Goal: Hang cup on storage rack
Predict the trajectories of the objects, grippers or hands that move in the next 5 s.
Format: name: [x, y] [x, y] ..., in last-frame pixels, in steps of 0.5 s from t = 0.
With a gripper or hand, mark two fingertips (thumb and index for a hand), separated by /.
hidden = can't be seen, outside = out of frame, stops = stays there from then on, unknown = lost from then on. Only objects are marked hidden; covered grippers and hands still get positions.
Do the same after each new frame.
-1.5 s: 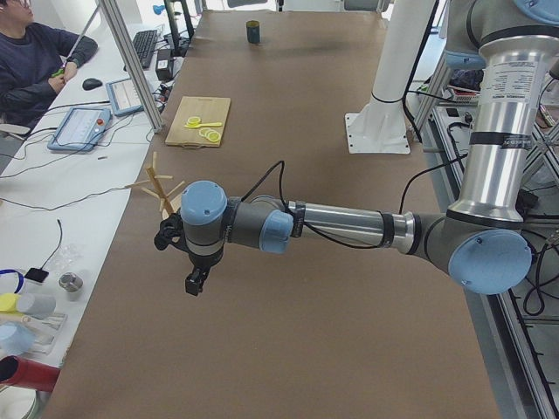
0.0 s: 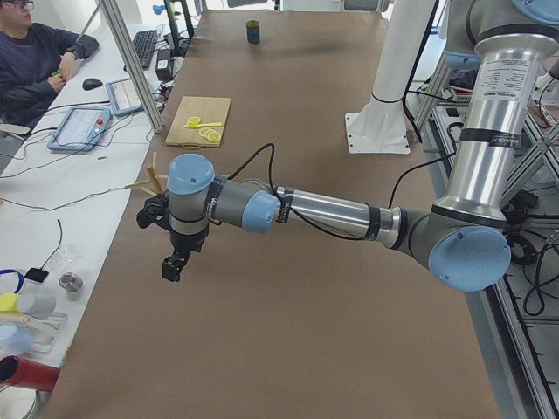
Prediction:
human hand on the right: [61, 69]/[65, 79] [57, 46]/[57, 51] [53, 24]/[50, 22] [54, 13]/[49, 8] [58, 10]/[52, 6] stops
robot's left gripper: [176, 279]/[196, 253] [174, 266]/[196, 242] [173, 260]/[195, 237] [172, 259]/[195, 236] [172, 259]/[196, 236] [171, 260]/[195, 238] [171, 260]/[195, 238] [172, 260]/[195, 238] [173, 262]/[196, 240] [176, 265]/[199, 242] [176, 265]/[199, 242]
robot's right gripper: [275, 12]/[273, 4] [268, 13]/[266, 4] [260, 14]/[259, 6] [255, 19]/[255, 12] [254, 22]/[253, 15] [254, 24]/[253, 18] [256, 27]/[255, 21] [256, 26]/[256, 25] [252, 23]/[252, 23] [249, 23]/[249, 22] [253, 37]/[253, 37]

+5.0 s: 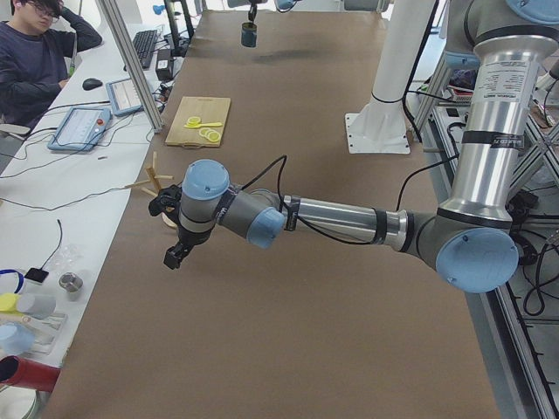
dark teal mug with yellow interior: [249, 35] [259, 61] [269, 87] [277, 109] [282, 120] stops
human hand on the left: [66, 79]/[69, 81] [66, 79]/[69, 81] [66, 79]/[69, 81] [66, 79]/[69, 81] [66, 79]/[69, 81] [66, 79]/[69, 81] [64, 81]/[68, 82] [53, 95]/[57, 98] [45, 101]/[50, 106] [51, 81]/[58, 86] [57, 65]/[64, 70]
human hand on the right: [59, 10]/[54, 5] [59, 10]/[54, 5] [59, 10]/[54, 5] [59, 10]/[54, 5] [59, 10]/[54, 5] [59, 10]/[54, 5] [54, 11]/[50, 6] [52, 50]/[50, 53] [50, 85]/[51, 94] stops
robot's left gripper: [176, 265]/[199, 242] [176, 266]/[200, 243] [178, 268]/[200, 245] [178, 270]/[200, 247] [178, 271]/[201, 248] [178, 271]/[201, 248] [177, 259]/[201, 238] [198, 218]/[219, 200] [226, 189]/[243, 174] [248, 169]/[263, 155] [269, 152]/[282, 138]
robot's right gripper: [253, 38]/[253, 37] [263, 56]/[263, 55] [274, 78]/[274, 78] [281, 102]/[282, 101] [286, 111]/[287, 111] [285, 114]/[290, 110] [275, 100]/[285, 91] [265, 77]/[272, 67] [260, 55]/[263, 46] [263, 33]/[263, 25] [268, 20]/[267, 12]

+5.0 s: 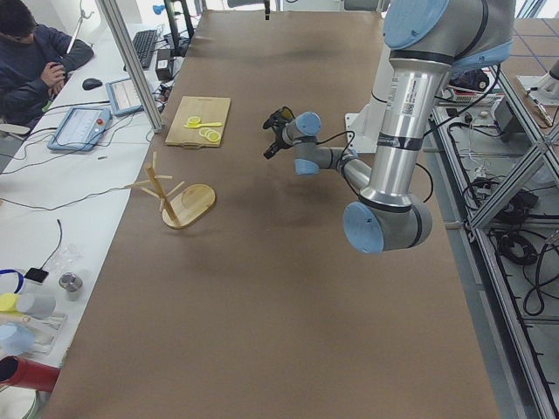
dark teal mug with yellow interior: [284, 122] [284, 122] [284, 122] [284, 122] [284, 122] [284, 122] [285, 121] [277, 114] [266, 104] [248, 102] [225, 105]
human hand on the left: [57, 64]/[65, 69] [56, 78]/[62, 82] [56, 91]/[59, 94] [53, 95]/[56, 98] [51, 98]/[54, 101] stops
robot's left gripper: [270, 151]/[283, 138] [285, 144]/[296, 131] [289, 138]/[297, 128] [283, 138]/[290, 129] [278, 137]/[283, 131] [277, 136]/[281, 130] [279, 134]/[279, 134] [278, 131]/[279, 130] [269, 123]/[269, 122] [250, 117]/[250, 115] [235, 120]/[234, 119]
robot's right gripper: [268, 19]/[267, 12] [270, 15]/[269, 8] [271, 15]/[270, 8] [271, 15]/[270, 8] [271, 15]/[270, 8] [271, 15]/[270, 8] [271, 15]/[270, 8] [271, 15]/[270, 8] [271, 15]/[270, 8] [273, 14]/[273, 6] [276, 8]/[277, 1]

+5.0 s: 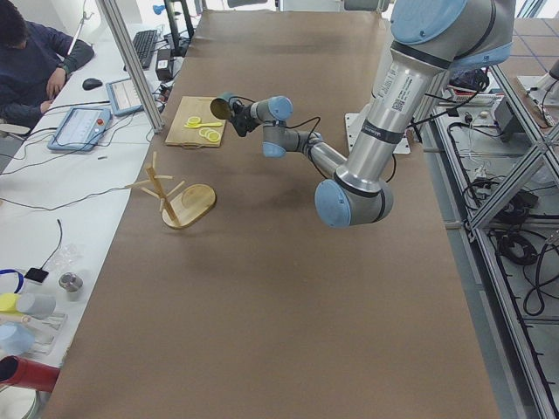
dark teal mug with yellow interior: [224, 106] [196, 115] [171, 124] [164, 135] [160, 143] [160, 148] [160, 153] [162, 155] [164, 158] stops
robot's left gripper: [234, 120]/[233, 119] [207, 127]/[206, 126] [188, 132]/[186, 131] [177, 139]/[176, 138] [177, 145]/[175, 145] [177, 149]/[176, 149] [178, 151]/[177, 151] [180, 154]/[179, 154] [181, 157]/[180, 157] [182, 158]/[181, 158] [190, 159]/[173, 158]

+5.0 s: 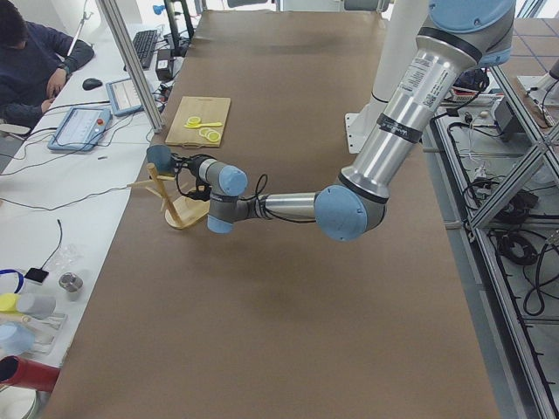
robot's left gripper: [191, 159]/[173, 158] [194, 156]/[171, 154] [200, 149]/[177, 146] [221, 130]/[200, 118] [229, 127]/[214, 108] [229, 128]/[221, 105] [228, 130]/[226, 105] [228, 138]/[234, 113] [231, 145]/[243, 123] [229, 156]/[248, 138] [222, 167]/[242, 149]

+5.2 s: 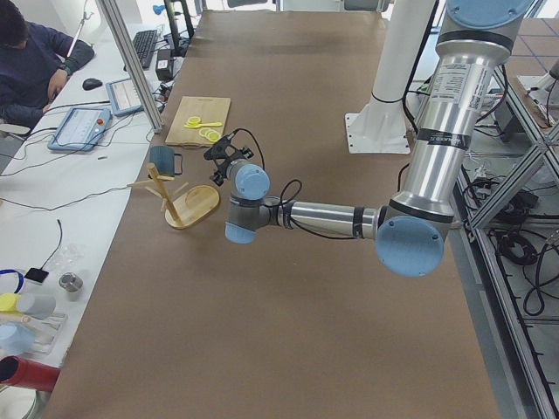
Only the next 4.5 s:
robot's left gripper: [215, 172]/[235, 154] [200, 190]/[222, 172] [194, 209]/[215, 189] [184, 231]/[206, 211] [179, 257]/[201, 236] [186, 277]/[204, 252] [199, 289]/[211, 260] [206, 300]/[221, 272] [220, 312]/[234, 283] [219, 309]/[233, 280]

